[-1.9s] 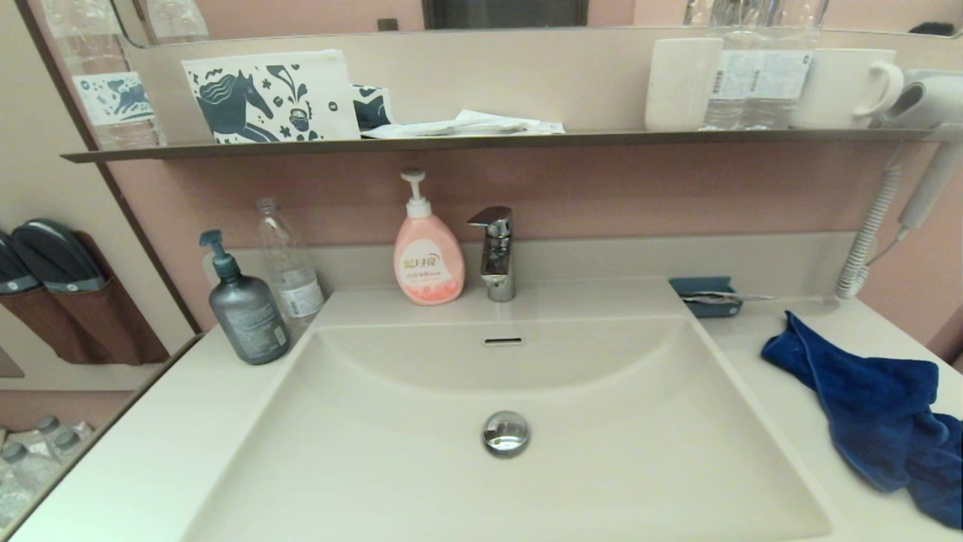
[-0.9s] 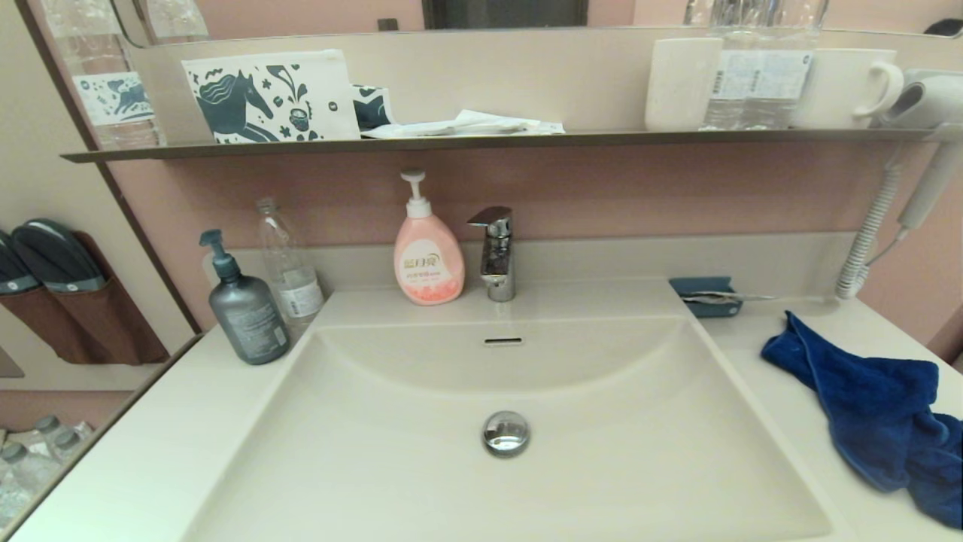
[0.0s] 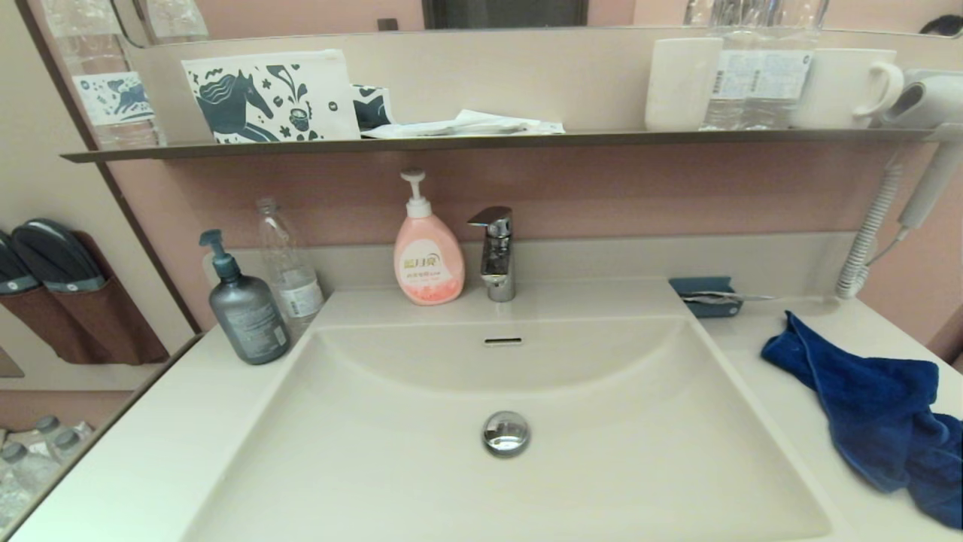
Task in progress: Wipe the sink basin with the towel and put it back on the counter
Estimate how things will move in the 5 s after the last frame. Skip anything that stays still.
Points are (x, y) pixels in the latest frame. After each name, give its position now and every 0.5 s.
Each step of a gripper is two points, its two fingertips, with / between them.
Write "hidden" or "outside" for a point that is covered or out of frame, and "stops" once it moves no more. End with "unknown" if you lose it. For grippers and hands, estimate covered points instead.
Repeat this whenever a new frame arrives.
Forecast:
robot's left gripper: outside outside (52, 492)/(54, 493) (138, 307)/(140, 307) (296, 280)/(297, 280) (380, 254)/(381, 255) (420, 253)/(421, 253) (456, 238)/(457, 238) (471, 228)/(472, 229) (491, 217)/(492, 217) (490, 210)/(491, 211)

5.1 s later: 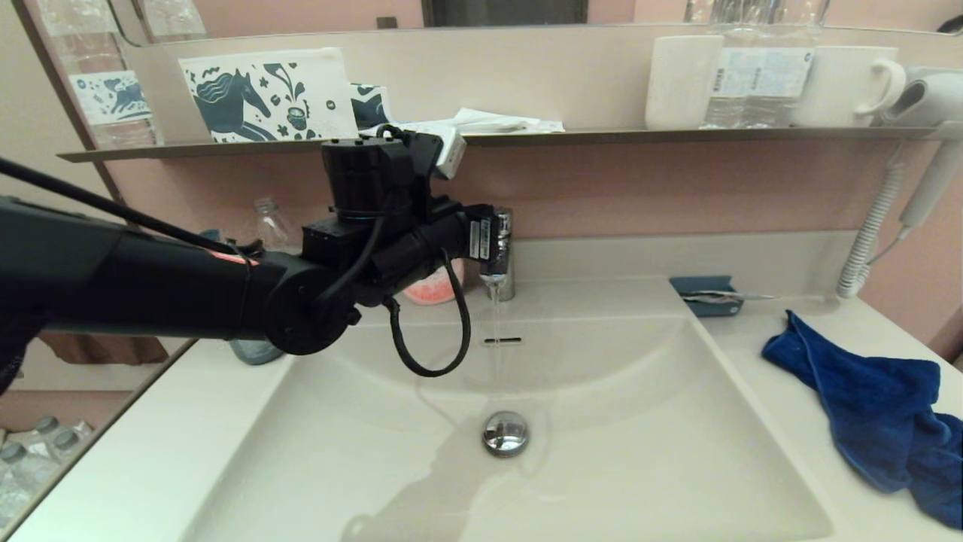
robot's left gripper: (489, 210)/(490, 210) (486, 219)/(487, 219) (490, 218)/(492, 218) (494, 194)/(495, 194) (491, 191)/(492, 192) (487, 181)/(488, 181) (478, 186)/(479, 186) (472, 203)/(473, 203) (467, 209)/(468, 209) (483, 191)/(484, 191) (487, 203)/(489, 203)

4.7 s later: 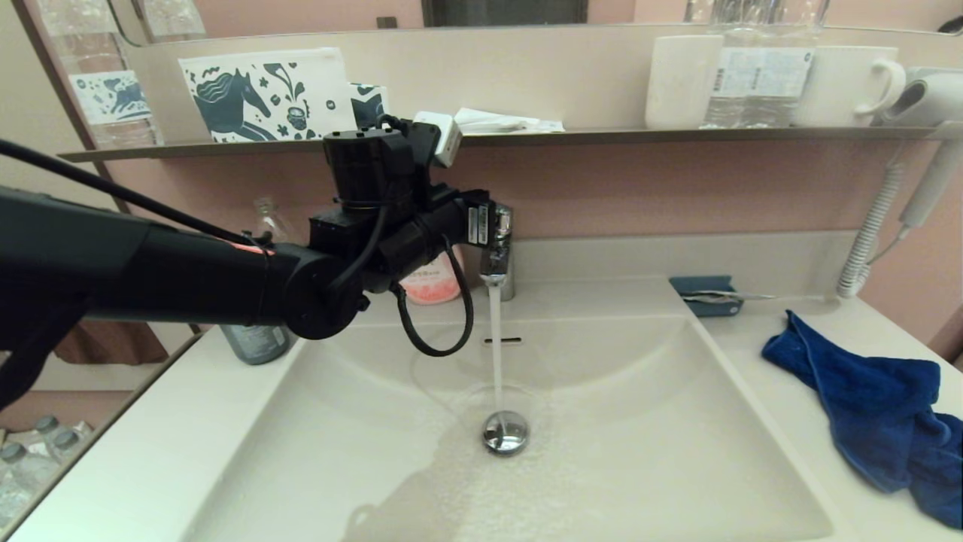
robot's left gripper: (486, 196)/(487, 196) (487, 209)/(488, 209) (489, 224)/(490, 224) (482, 223)/(483, 223) (437, 241)/(438, 242) (313, 266)/(315, 267) (32, 236)/(35, 237) outside outside outside outside

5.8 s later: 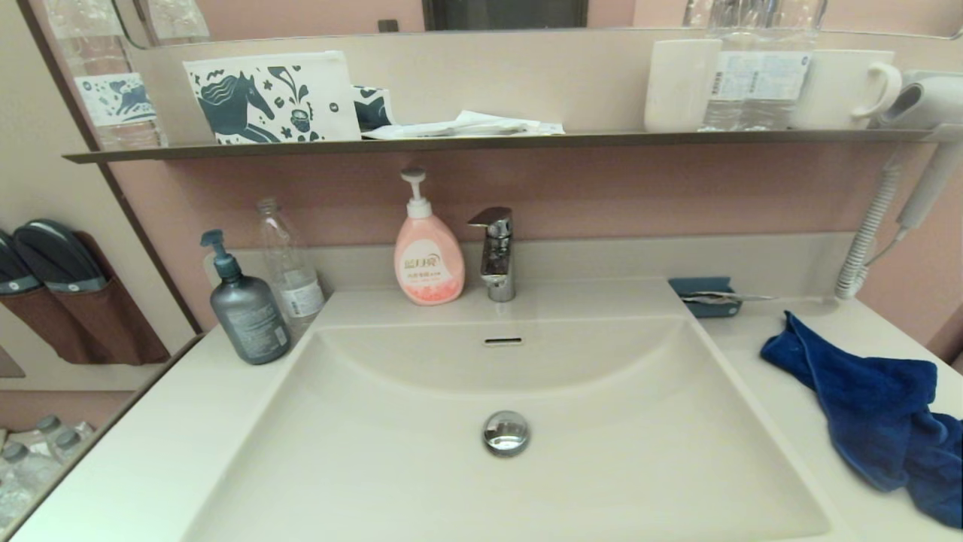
robot's right gripper: outside outside outside outside outside outside outside outside outside (918, 388)/outside (863, 389)/(939, 384)

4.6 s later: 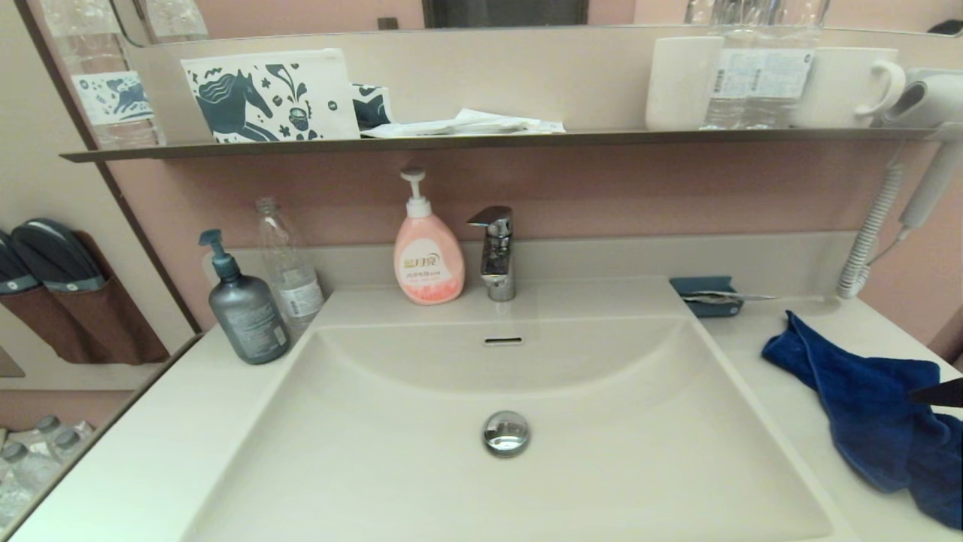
blue towel: (882, 416) (882, 416) (883, 418) (886, 421) (903, 411) (915, 366) (887, 319) (729, 346) (640, 412) (621, 458) (601, 488)
robot's right gripper: (903, 389)/outside (859, 391)/(935, 387) (838, 402)/(898, 399) (863, 406)/(866, 406) (896, 376)/(900, 377) outside (937, 194)/(941, 196) (709, 250)/(713, 251) (601, 343)/(605, 344) (627, 444)/(631, 444) (583, 481)/(587, 481)

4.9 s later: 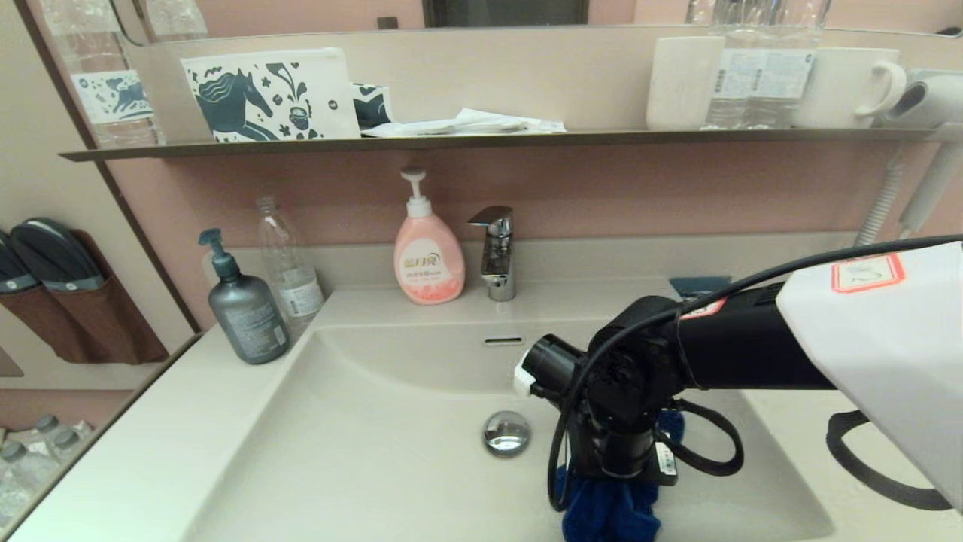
blue towel: (617, 483) (556, 499) (448, 501) (404, 473) (404, 447) (435, 432) (483, 418) (543, 411) (602, 409) (635, 443) (644, 479)
robot's right gripper: (599, 473)/(603, 473) (536, 492)/(539, 492) (434, 488)/(438, 487) (371, 455)/(375, 454) (387, 407)/(390, 406) (445, 391)/(448, 390) (505, 373)/(508, 373) (567, 380)/(570, 380) (637, 374)/(641, 374) (693, 431)/(696, 430) (664, 522)/(668, 521)

